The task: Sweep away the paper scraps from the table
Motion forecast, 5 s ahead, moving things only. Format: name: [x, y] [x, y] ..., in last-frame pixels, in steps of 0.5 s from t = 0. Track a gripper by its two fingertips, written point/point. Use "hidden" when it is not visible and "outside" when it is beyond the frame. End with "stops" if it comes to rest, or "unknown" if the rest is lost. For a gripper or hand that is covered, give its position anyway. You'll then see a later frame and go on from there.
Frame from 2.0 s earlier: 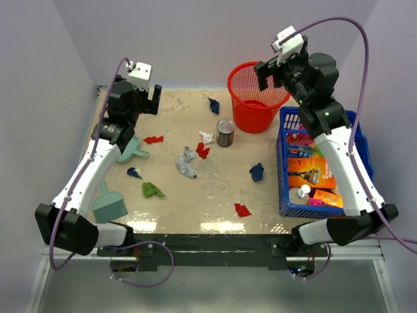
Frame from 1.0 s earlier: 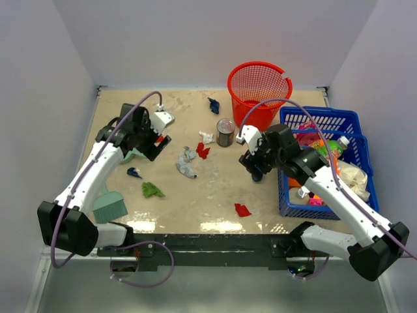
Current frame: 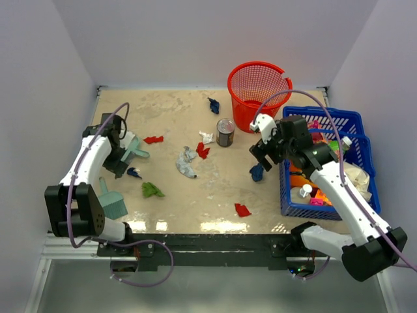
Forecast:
green hand brush: [109, 203] [109, 203] [109, 203] [107, 202] [106, 198] [107, 197] [126, 169] [145, 141] [164, 126] [172, 116] [174, 111]
robot's left gripper: [96, 166]/[115, 177] [83, 196]/[103, 201] [90, 211]/[104, 215] [89, 213]/[97, 215] [85, 207]/[93, 209] [90, 209]/[90, 209] [72, 166]/[72, 166] [119, 139]/[119, 139] [151, 129]/[151, 129] [162, 126]/[162, 126] [167, 125]/[167, 125]
robot's right gripper: [258, 160]/[273, 143] [234, 152]/[245, 134] [232, 151]/[244, 133] [232, 151]/[244, 133] [232, 150]/[244, 132] [230, 148]/[242, 130] [220, 138]/[232, 121] [209, 119]/[222, 101] [200, 118]/[213, 101] [187, 121]/[197, 110] [185, 120]/[194, 110]

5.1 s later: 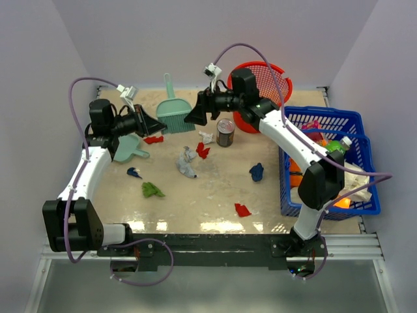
green hand brush: [175, 111] [175, 110] [184, 114] [199, 122] [203, 127] [203, 129] [203, 131] [191, 128] [166, 119] [123, 122] [110, 120]
robot's left gripper: [167, 125]/[167, 125] [167, 124]/[167, 124] [157, 115]/[166, 125] [162, 107]/[168, 128] [178, 107]/[182, 125] [188, 118]/[189, 125] [191, 124]/[192, 126] [191, 127]/[192, 128] [171, 125]/[172, 126] [103, 120]/[105, 120] [102, 122]/[103, 123]
robot's right gripper: [185, 120]/[194, 111] [185, 120]/[192, 115] [197, 120]/[197, 120] [215, 127]/[215, 127] [218, 131]/[219, 131] [219, 132]/[219, 131] [218, 131]/[218, 131] [217, 135]/[218, 129] [217, 127]/[228, 111] [201, 119]/[209, 105] [168, 151]/[177, 136]

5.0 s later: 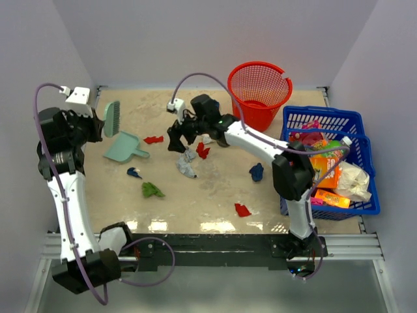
green hand brush: [110, 119] [111, 126] [108, 127] [109, 128] [111, 129] [111, 122] [105, 104] [134, 115] [200, 179] [231, 190] [230, 185]
green dustpan: [125, 148] [125, 148] [125, 148] [125, 147] [125, 146] [135, 147] [169, 159] [218, 142] [235, 57] [273, 41] [285, 40]
robot's left gripper: [101, 121]/[103, 122] [103, 129]/[104, 129] [100, 130]/[101, 130] [100, 130]/[101, 130] [103, 131]/[104, 132] [104, 130]/[105, 130] [93, 111]/[95, 111] [117, 115]/[118, 115] [185, 173]/[185, 174] [219, 185]/[219, 186] [222, 175]/[223, 175]
robot's right gripper: [169, 149]/[178, 134] [145, 152]/[156, 137] [143, 159]/[154, 147] [142, 159]/[149, 150] [144, 156]/[147, 152] [145, 146]/[148, 141] [195, 170]/[197, 164] [241, 158]/[245, 152] [251, 87]/[258, 83] [274, 75]/[282, 72] [298, 76]/[307, 74]

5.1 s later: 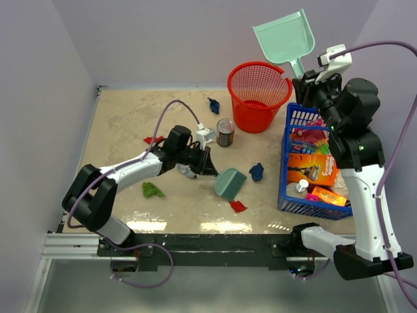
green hand brush: [229, 183] [203, 166] [227, 160] [254, 150] [247, 154] [208, 167] [168, 161] [157, 148] [155, 140] [151, 142] [150, 148]
green dustpan: [286, 40] [267, 56] [277, 62] [292, 52] [286, 52] [258, 66] [223, 104] [217, 155] [215, 187] [211, 185] [208, 186]
red paper scrap: [238, 206] [210, 187] [210, 187] [210, 187] [210, 187] [198, 191] [170, 200] stops
large blue paper scrap: [257, 172] [257, 172] [257, 172] [257, 172] [249, 176] [214, 185] [177, 186] stops
grey paper scrap: [185, 167] [185, 167] [185, 167] [185, 167] [185, 167] [180, 163] [167, 154] stops
robot's left gripper: [216, 172]/[217, 173] [185, 160]/[186, 161] [215, 155]/[215, 155] [243, 138]/[244, 138] [240, 144]/[241, 145] [188, 154]/[188, 155] [160, 155]/[160, 156] [148, 142]/[148, 142] [142, 136]/[143, 137] [140, 139]/[141, 139] [139, 143]/[140, 144]
robot's right gripper: [295, 79]/[303, 76] [282, 91]/[289, 88] [287, 100]/[295, 97] [306, 87]/[315, 85] [294, 89]/[302, 86] [280, 89]/[286, 85] [252, 124]/[256, 118] [239, 166]/[240, 160] [239, 189]/[240, 183] [238, 198]/[241, 186] [235, 197]/[238, 180]

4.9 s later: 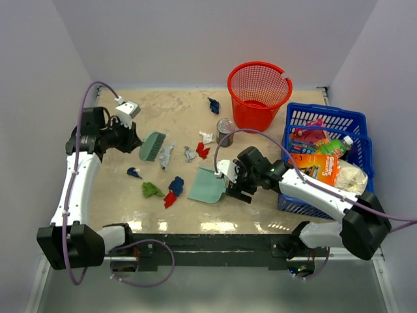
green hand brush: [151, 146] [148, 152] [136, 158] [127, 152] [143, 178] [175, 187] [169, 179] [189, 194] [194, 205] [179, 185] [155, 154]
green dustpan: [208, 186] [208, 186] [209, 186] [214, 189] [213, 190] [211, 190] [214, 192] [221, 167] [233, 151] [233, 165] [223, 186]
red paper scrap: [170, 200] [170, 200] [170, 200] [170, 200] [170, 200] [191, 219] [198, 225] [198, 226] [196, 222] [182, 198] [180, 191]
large blue paper scrap: [177, 186] [177, 186] [177, 186] [177, 186] [177, 186] [205, 188] [216, 189] [219, 164] [230, 149] [231, 163] [214, 190]
green paper scrap: [152, 190] [152, 190] [152, 190] [152, 190] [152, 192] [185, 210] [193, 219] [193, 219] [191, 217] [177, 195] [174, 189]
robot's left gripper: [140, 142]/[141, 142] [138, 147]/[139, 148] [130, 152]/[131, 153] [122, 145]/[123, 146] [142, 167]/[143, 168] [165, 175]/[166, 176] [162, 167]/[163, 168] [178, 175]/[178, 176] [188, 192]/[187, 192] [166, 166]/[166, 167] [150, 143]/[151, 144]
robot's right gripper: [237, 198]/[241, 179] [233, 197]/[236, 184] [234, 194]/[235, 189] [241, 193]/[242, 188] [241, 193]/[242, 188] [238, 193]/[238, 188] [239, 194]/[240, 189] [248, 175]/[249, 171] [257, 163]/[260, 160] [261, 171]/[263, 167] [252, 192]/[252, 187]

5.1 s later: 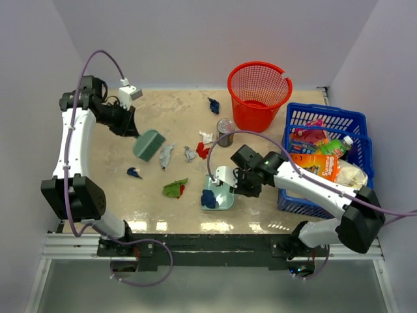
green hand brush: [148, 144] [115, 153] [131, 171] [165, 168] [155, 161] [159, 172] [168, 171] [166, 165] [166, 164] [180, 172] [177, 166]
green dustpan: [220, 192] [214, 190] [206, 191] [193, 191] [193, 191] [193, 191] [195, 191] [200, 191] stops
red paper scrap: [180, 190] [180, 190] [181, 190] [184, 186] [184, 186] [189, 184] [197, 182] [204, 183] [207, 183] stops
large blue paper scrap: [208, 199] [197, 197] [193, 197] [192, 197] [195, 197] [196, 196] [202, 195] [208, 196] stops
green paper scrap: [174, 188] [174, 188] [174, 189] [177, 189] [177, 189] [181, 188] [191, 188] [198, 189] [201, 189] stops
small dark blue paper scrap: [134, 173] [135, 173] [137, 174] hidden [171, 172] [170, 168] hidden [182, 173] [181, 173] [197, 186] [192, 181]
robot's left gripper: [138, 134]/[139, 134] [110, 142]/[111, 142] [125, 158]/[126, 158] [158, 155]/[159, 155] [145, 148]/[145, 148] [150, 158]/[151, 158] [161, 155]/[162, 155] [157, 144]/[158, 145] [159, 149]/[160, 150] [174, 157]/[174, 157] [167, 152]/[167, 152]
robot's right gripper: [248, 194]/[248, 189] [239, 192]/[240, 187] [235, 193]/[235, 189] [219, 193]/[219, 188] [220, 194]/[220, 190] [220, 194]/[220, 190] [220, 194]/[221, 190] [230, 196]/[231, 191] stops

